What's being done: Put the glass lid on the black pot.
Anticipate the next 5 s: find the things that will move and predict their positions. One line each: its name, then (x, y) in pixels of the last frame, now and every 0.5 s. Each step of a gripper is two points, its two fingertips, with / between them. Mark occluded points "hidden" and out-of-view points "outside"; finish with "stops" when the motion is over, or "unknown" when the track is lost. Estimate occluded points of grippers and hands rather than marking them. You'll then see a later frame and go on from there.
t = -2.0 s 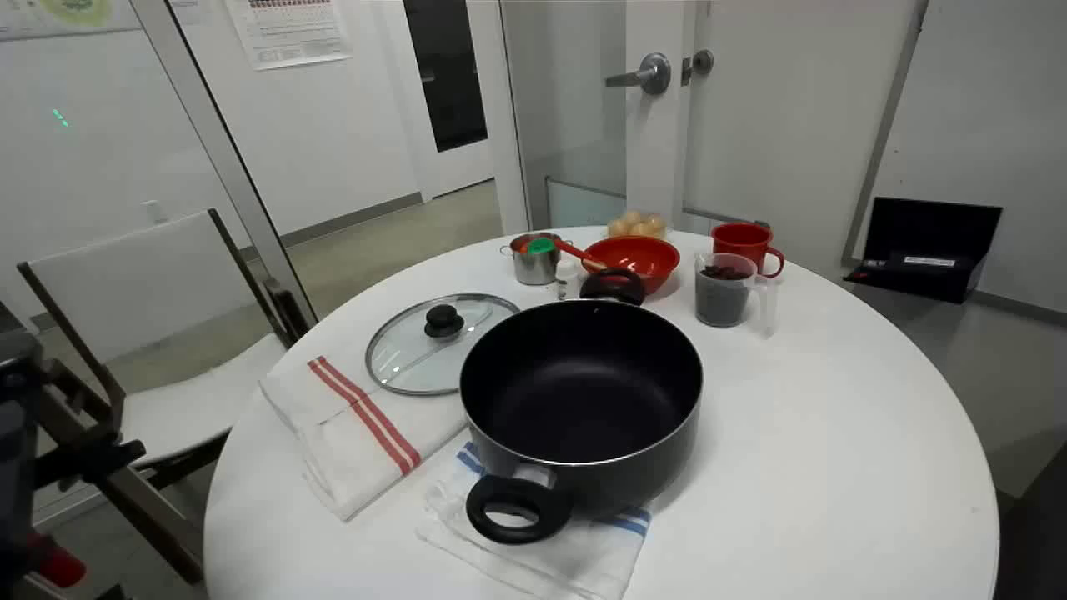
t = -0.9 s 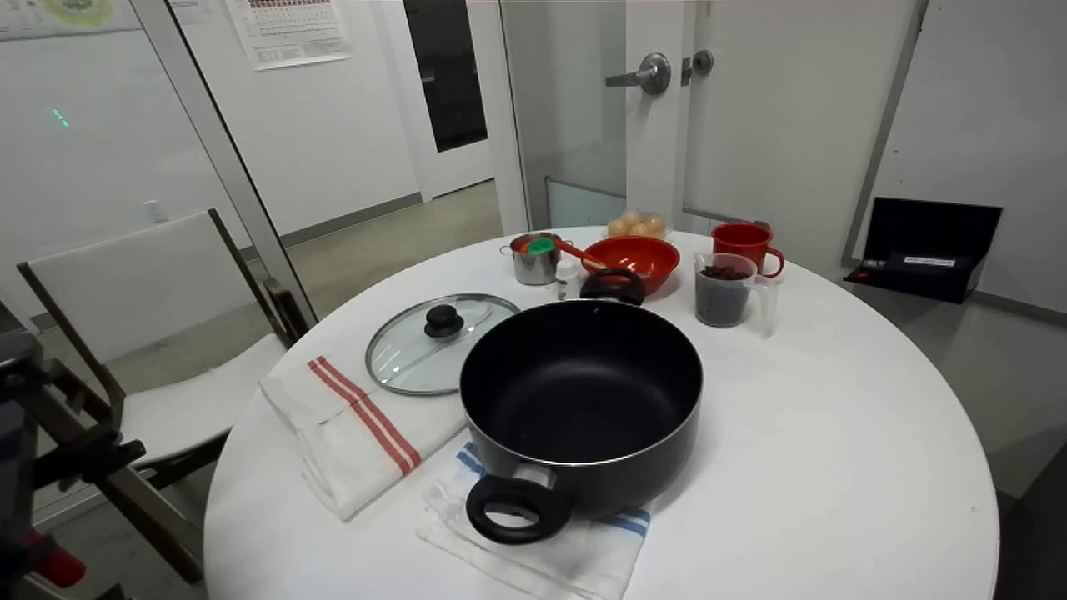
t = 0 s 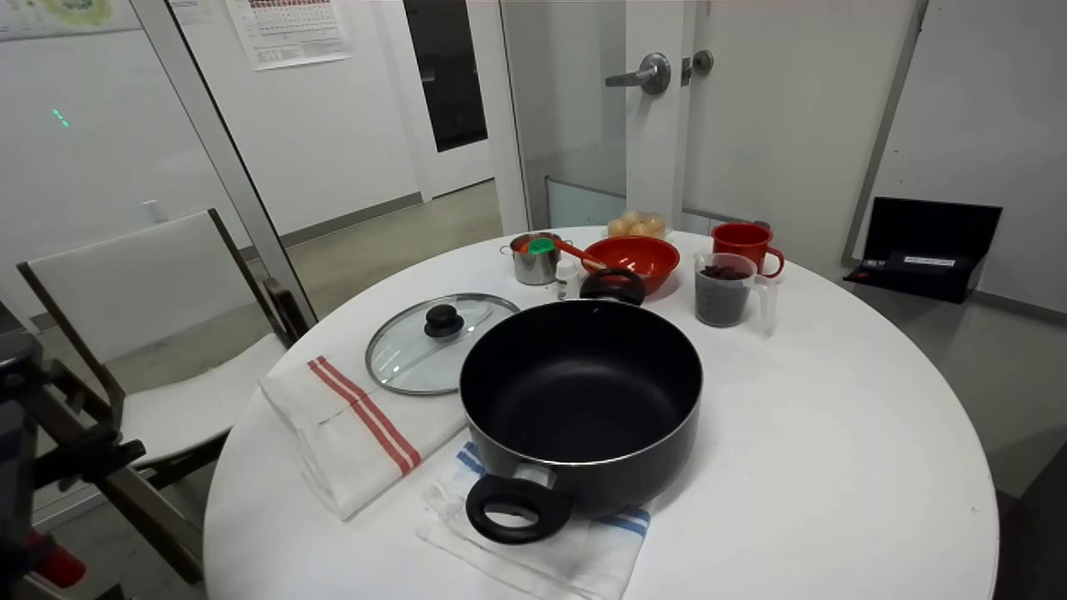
gripper: outside outside outside (450, 3)/(343, 28) (457, 107)/(371, 123) (459, 191)/(385, 203) (461, 225)/(398, 239) (463, 227)/(402, 242) (455, 237)/(396, 252) (443, 261)/(388, 278) (450, 287)/(399, 308)

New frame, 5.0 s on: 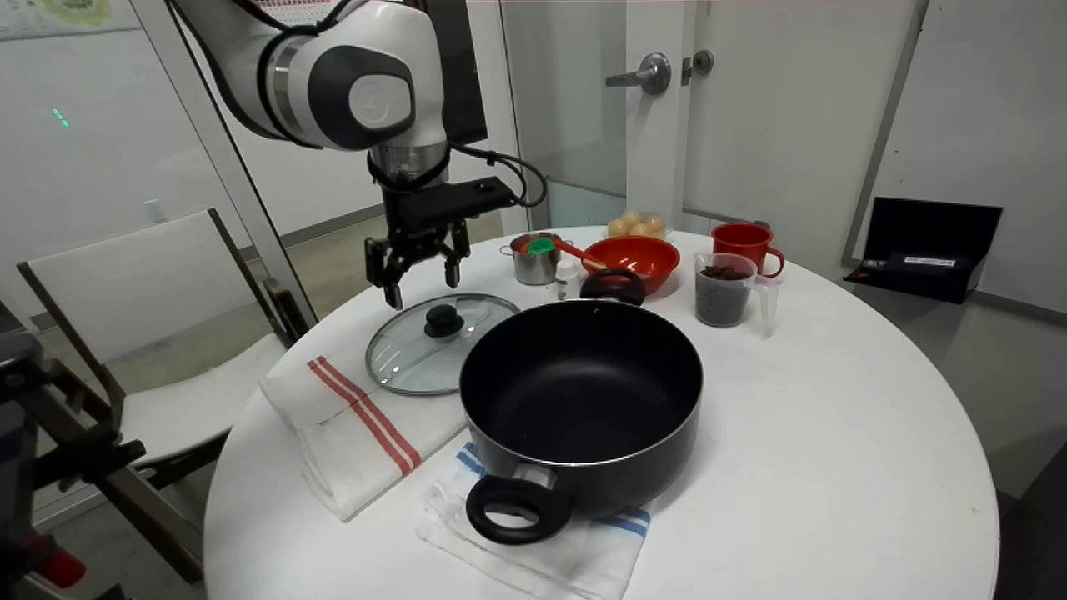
glass lid with black knob: (443, 342) (444, 342) (447, 340) (455, 329) (447, 295) (462, 261) (487, 250) (518, 276) (549, 302) (559, 336) (572, 358)
gripper: (450, 287)/(399, 308) (465, 301)/(420, 325) (470, 310)/(435, 330) (467, 308)/(444, 322) (457, 273)/(435, 287) (471, 234)/(446, 249) (498, 220)/(465, 233) (534, 236)/(492, 246) (564, 265)/(517, 270) (573, 302)/(525, 301) (588, 329)/(541, 325)

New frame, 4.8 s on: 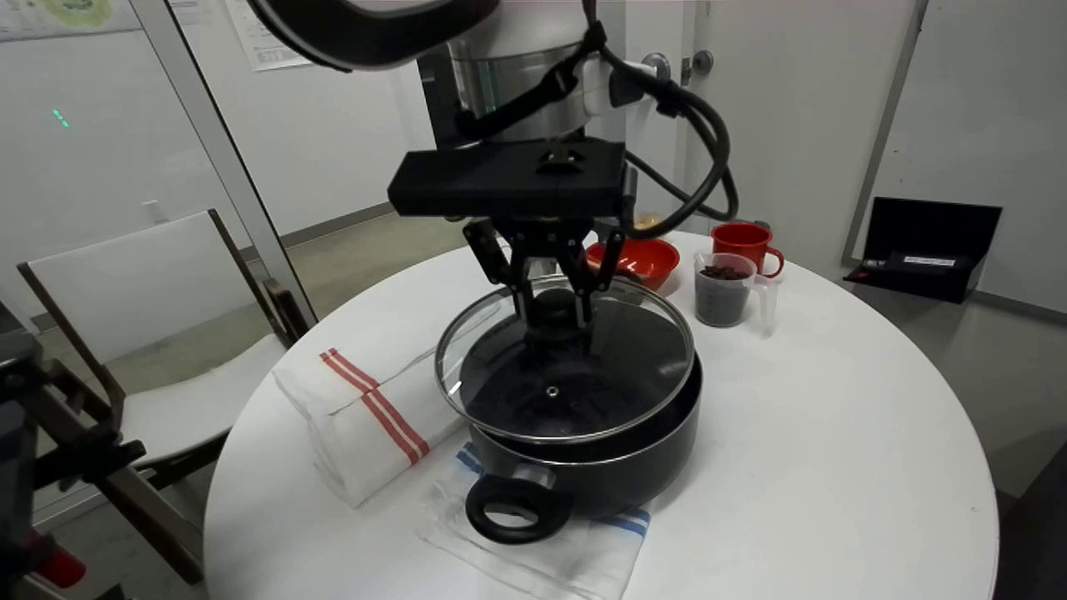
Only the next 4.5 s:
glass lid with black knob: (563, 355) (584, 363) (592, 367) (587, 365) (584, 368) (580, 372) (577, 375) (573, 376) stops
gripper: (579, 323)/(532, 319) (600, 333)/(553, 328) (608, 336)/(562, 331) (604, 335)/(559, 330) (595, 333)/(550, 329) (589, 339)/(544, 334) (589, 344)/(543, 338) (585, 347)/(540, 341) (580, 351)/(535, 345) (586, 334)/(518, 327)

